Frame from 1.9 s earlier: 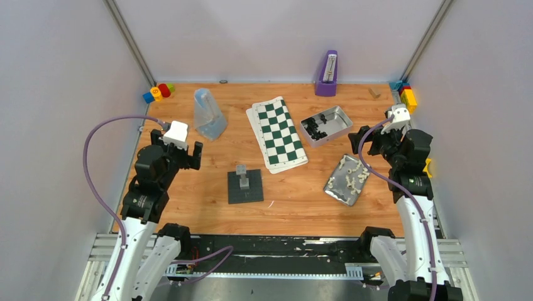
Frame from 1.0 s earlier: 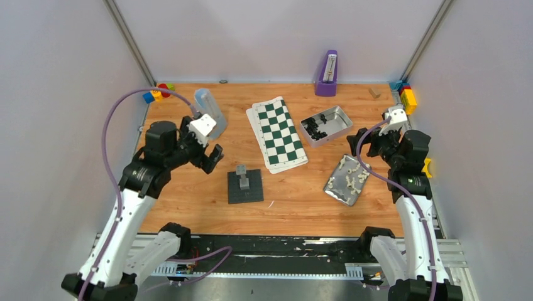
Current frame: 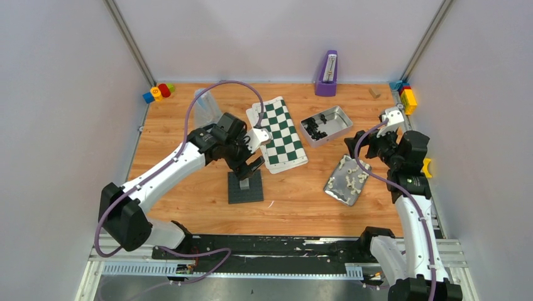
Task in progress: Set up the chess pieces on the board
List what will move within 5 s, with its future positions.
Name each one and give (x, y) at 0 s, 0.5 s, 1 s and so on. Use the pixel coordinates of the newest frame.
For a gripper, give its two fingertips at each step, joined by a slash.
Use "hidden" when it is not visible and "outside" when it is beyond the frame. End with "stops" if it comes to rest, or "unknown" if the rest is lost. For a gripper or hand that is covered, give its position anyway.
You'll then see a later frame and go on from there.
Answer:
dark grey baseplate with grey bricks: (245, 185) (245, 185) (238, 180) (204, 170) (195, 167) (194, 166) (193, 166) stops
robot's left gripper: (241, 156)/(252, 175) (239, 163)/(246, 177) (235, 164)/(239, 173) (196, 152)/(204, 159) (175, 149)/(184, 152) (166, 141)/(187, 147) (176, 128)/(199, 140) (221, 139)/(236, 158) (251, 143)/(260, 162) (269, 152)/(274, 166) (269, 161)/(271, 167)
robot's right gripper: (345, 139)/(369, 131) (344, 140)/(368, 131) (343, 140)/(366, 132) (342, 141)/(365, 132) (340, 142)/(362, 132) (337, 146)/(357, 134) (336, 144)/(356, 137) (332, 147)/(351, 140) stops

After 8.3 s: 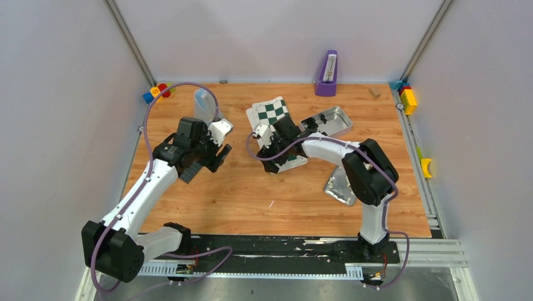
green and white chessboard mat: (277, 135) (277, 135) (278, 134) (280, 134) (282, 139) (286, 143) (287, 144) (287, 144) (270, 125) (256, 147) (248, 180)
robot's left gripper: (208, 149)/(223, 162) (207, 149)/(222, 161) (207, 149)/(221, 161) (206, 149)/(221, 161) (216, 144)/(228, 159) (259, 131)/(261, 149) (275, 124)/(272, 141) (275, 130)/(275, 132) (262, 98)/(262, 98) (244, 149)/(244, 149) (224, 191)/(220, 210)
robot's right gripper: (266, 171)/(274, 157) (267, 164)/(270, 160) (269, 162)/(269, 162) (282, 157)/(282, 157) (285, 155)/(285, 155) (295, 146)/(295, 146) (300, 145)/(300, 144) (302, 142)/(302, 142) (299, 113)/(300, 113) (286, 165)/(286, 165) (286, 185)/(287, 179)

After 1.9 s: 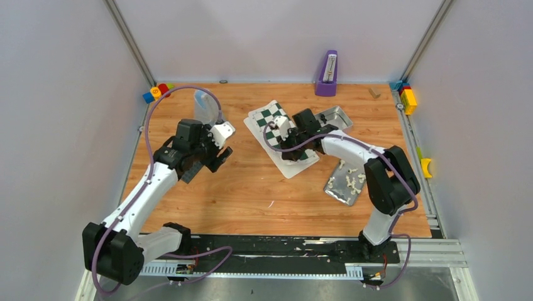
green and white chessboard mat: (281, 138) (286, 143) (287, 144) (287, 144) (272, 127) (257, 141) (249, 180) (244, 183) (247, 182) (254, 181) (258, 182)
robot's left gripper: (212, 146)/(225, 160) (254, 134)/(257, 152) (275, 121)/(273, 139) (276, 129)/(275, 134) (265, 105)/(265, 105) (246, 134)/(246, 134) (224, 193)/(220, 207) (225, 176)/(225, 198) (215, 165)/(224, 185) (217, 160)/(229, 177) (225, 155)/(236, 170)
robot's right gripper: (284, 157)/(284, 157) (294, 146)/(294, 146) (299, 145)/(299, 145) (301, 143)/(302, 143) (300, 116)/(300, 116) (288, 154)/(288, 153) (286, 189)/(287, 182) (282, 175)/(285, 170) (286, 174)/(289, 169) (297, 173)/(299, 170) (303, 181)/(307, 178)

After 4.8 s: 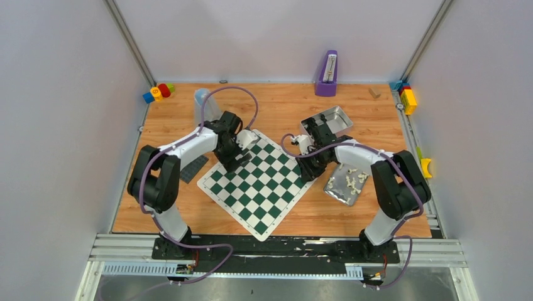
green and white chessboard mat: (257, 183) (258, 181) (264, 167) (266, 160) (267, 157) (265, 160) (266, 172) stops
robot's left gripper: (222, 156)/(234, 172) (227, 152)/(237, 167) (241, 132)/(247, 149) (247, 117)/(252, 137) (223, 134)/(233, 155) (216, 152)/(225, 173) (212, 154)/(220, 176) (211, 149)/(223, 170) (214, 154)/(227, 173) stops
robot's right gripper: (302, 181)/(306, 178) (305, 179)/(308, 176) (316, 165)/(320, 162) (313, 164)/(317, 161) (303, 176)/(305, 174) (293, 192)/(294, 190) (299, 203)/(300, 201) (312, 175)/(319, 168) (339, 177)/(347, 173) (341, 174)/(346, 172) (330, 177)/(335, 174)

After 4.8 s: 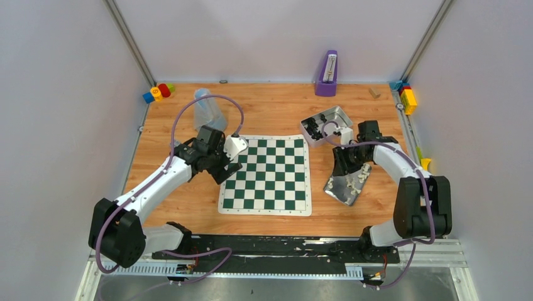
white chess pawn: (331, 185) (331, 186) (330, 187) (331, 187) (321, 188) (301, 192) stops
robot's right gripper: (333, 174)/(339, 172) (329, 181)/(333, 178) (328, 185)/(331, 183) (330, 184)/(331, 183) (324, 181)/(325, 180) (298, 190)/(299, 189) (298, 193)/(298, 192) (298, 197)/(301, 190) (307, 179)/(315, 168) (337, 179)/(346, 173) (350, 191)/(358, 186)

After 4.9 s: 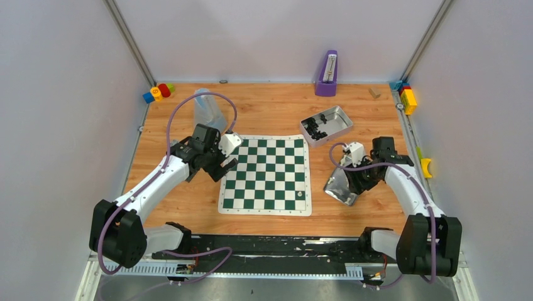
white chess pawn: (354, 191) (354, 191) (354, 191) hidden hidden hidden hidden hidden hidden hidden (290, 195)
robot's left gripper: (209, 155)/(223, 173) (209, 156)/(223, 173) (209, 156)/(223, 173) (209, 156)/(223, 173) (206, 155)/(221, 172) (192, 154)/(210, 167) stops
robot's right gripper: (350, 190)/(358, 185) (351, 191)/(355, 188) (352, 193)/(355, 191) (352, 190)/(353, 189) (319, 179)/(320, 178) (294, 193)/(295, 191) (291, 194)/(292, 193) (289, 198)/(292, 192) (298, 185)/(303, 175) (345, 184)/(352, 179) (351, 190)/(356, 186)

